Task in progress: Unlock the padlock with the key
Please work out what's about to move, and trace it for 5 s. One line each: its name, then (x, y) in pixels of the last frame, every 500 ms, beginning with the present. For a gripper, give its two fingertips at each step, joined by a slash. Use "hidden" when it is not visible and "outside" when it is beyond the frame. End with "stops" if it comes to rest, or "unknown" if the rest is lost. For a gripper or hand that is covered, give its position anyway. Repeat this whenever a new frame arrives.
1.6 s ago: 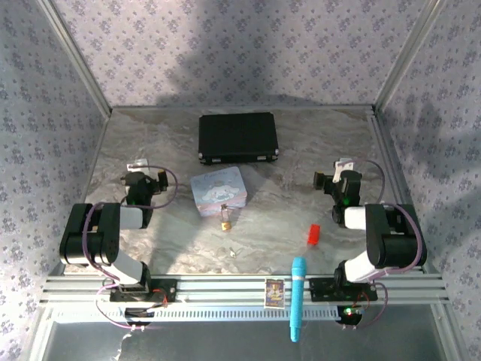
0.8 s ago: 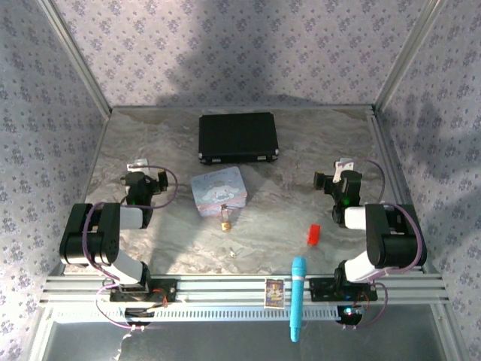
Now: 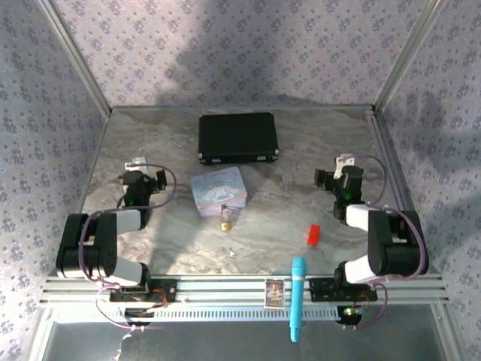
small silver key: (232, 253) (232, 253) (232, 253) (232, 253) hidden hidden hidden (234, 229) (230, 225) (225, 223) (231, 212)
robot's left gripper: (131, 175)/(157, 171) (132, 166)/(155, 154) (172, 200)/(188, 186) (193, 233)/(212, 223) (193, 236)/(212, 226) (192, 238)/(211, 228) (204, 232)/(218, 221) (220, 232)/(228, 222) (222, 225)/(225, 218) (223, 219)/(223, 219) (227, 209)/(227, 209)
robot's right gripper: (322, 169)/(348, 171) (320, 150)/(346, 153) (269, 202)/(291, 199) (237, 247)/(252, 240) (228, 254)/(238, 249) (235, 253)/(236, 252) (238, 245)/(238, 245) (235, 232)/(235, 232) (233, 223)/(233, 223) (228, 222)/(230, 222) (237, 205)/(246, 202)

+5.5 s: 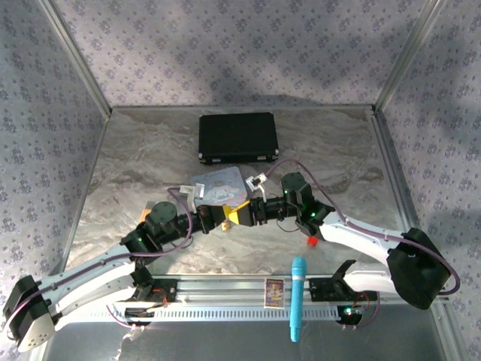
small silver key: (230, 212) (229, 211) (229, 213) (233, 215) (243, 217) (255, 220) (250, 225) (243, 227) (234, 226) (229, 225) (227, 224)
robot's left gripper: (230, 208)/(230, 209) (230, 207)/(230, 207) (229, 208)/(229, 208) (218, 209)/(228, 207) (211, 222)/(226, 217) (217, 221)/(228, 218) (224, 221)/(228, 219) (224, 220)/(226, 218) (224, 218)/(225, 216) (222, 217)/(223, 215) (219, 217)/(220, 215)
robot's right gripper: (230, 217)/(232, 213) (229, 215)/(229, 214) (230, 215)/(230, 215) (234, 216)/(234, 216) (255, 217)/(255, 217) (258, 221)/(258, 221) (253, 226)/(253, 226) (246, 228)/(246, 228) (237, 226)/(237, 226) (233, 226)/(233, 226) (232, 223)/(232, 223)

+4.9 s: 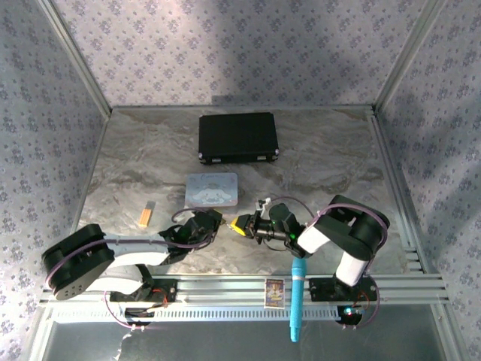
robot's left gripper: (219, 217)/(220, 215) (217, 217)/(218, 214) (216, 216)/(217, 214) (215, 216)/(215, 214) (215, 216)/(216, 214) (215, 214)/(216, 212) (223, 210)/(223, 208) (226, 209)/(226, 207) (228, 212)/(228, 210) (223, 213)/(225, 211) (217, 216)/(219, 213)
robot's right gripper: (232, 224)/(232, 224) (230, 223)/(230, 223) (228, 223)/(228, 223) (227, 221)/(227, 221) (226, 222)/(226, 222) (225, 220)/(225, 220) (226, 218)/(226, 218) (231, 214)/(235, 223) (240, 212)/(249, 216) (240, 223)/(252, 223) (225, 227)/(237, 225)

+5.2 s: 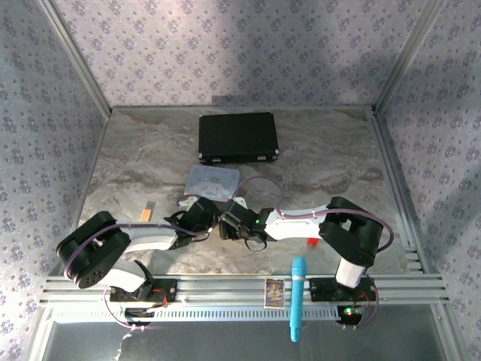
robot's left gripper: (215, 217)/(218, 214) (203, 222)/(210, 215) (196, 224)/(204, 216) (196, 224)/(204, 216) (196, 225)/(204, 217) (196, 225)/(204, 217) (215, 220)/(221, 212) (231, 220)/(235, 211) (240, 221)/(243, 216) (246, 219)/(246, 219) (240, 206)/(240, 206)
robot's right gripper: (224, 229)/(236, 228) (223, 229)/(235, 227) (231, 232)/(240, 229) (232, 228)/(243, 226) (230, 233)/(238, 230) (235, 231)/(236, 231) (241, 228)/(241, 228) (243, 228)/(243, 228) (243, 227)/(243, 227) (245, 226)/(245, 226) (240, 225)/(260, 214)

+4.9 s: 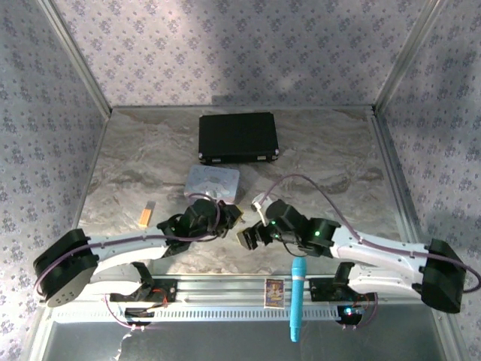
small silver key: (243, 220) (238, 212) (233, 203) (231, 199) (233, 201) (239, 206) (239, 207) (237, 205) stops
robot's left gripper: (242, 212)/(242, 212) (235, 196)/(235, 196) (232, 190)/(232, 190) (232, 189)/(232, 189) (225, 193)/(228, 190) (236, 197)/(240, 195) (241, 198)/(241, 198) (233, 194)/(233, 194) (237, 190)/(237, 190) (237, 188)/(237, 188) (221, 190)/(231, 186)
robot's right gripper: (240, 232)/(261, 216) (240, 207)/(247, 206) (233, 205)/(235, 205) (232, 202)/(232, 202) (238, 205)/(238, 205) (241, 208)/(241, 208) (242, 207)/(242, 207) (250, 199)/(255, 199) (238, 200)/(241, 199) stops

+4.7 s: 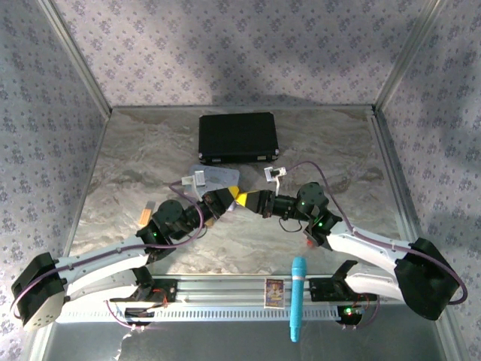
brass padlock: (209, 217) (209, 217) (209, 217) (209, 217) (209, 217) hidden hidden hidden hidden (229, 213) (230, 213)
small silver key: (236, 199) (238, 203) (238, 210) (238, 214) (238, 214) (240, 215) (239, 218) (234, 222) (236, 221) stops
robot's left gripper: (237, 188)/(237, 188) (203, 193)/(215, 186) (193, 223)/(207, 218) (198, 217)/(210, 214) (206, 217)/(216, 215) (214, 217)/(220, 216) (222, 216)/(224, 215) (221, 216)/(222, 215) (229, 213)/(230, 211) (232, 209)/(233, 207) (233, 210)/(234, 208)
robot's right gripper: (237, 197)/(237, 197) (241, 206)/(241, 206) (242, 215)/(242, 215) (242, 216)/(242, 216) (242, 216)/(243, 216) (244, 217)/(244, 217) (245, 222)/(245, 222) (237, 224)/(237, 225) (238, 223)/(238, 223) (240, 221)/(240, 221) (241, 221)/(241, 221)

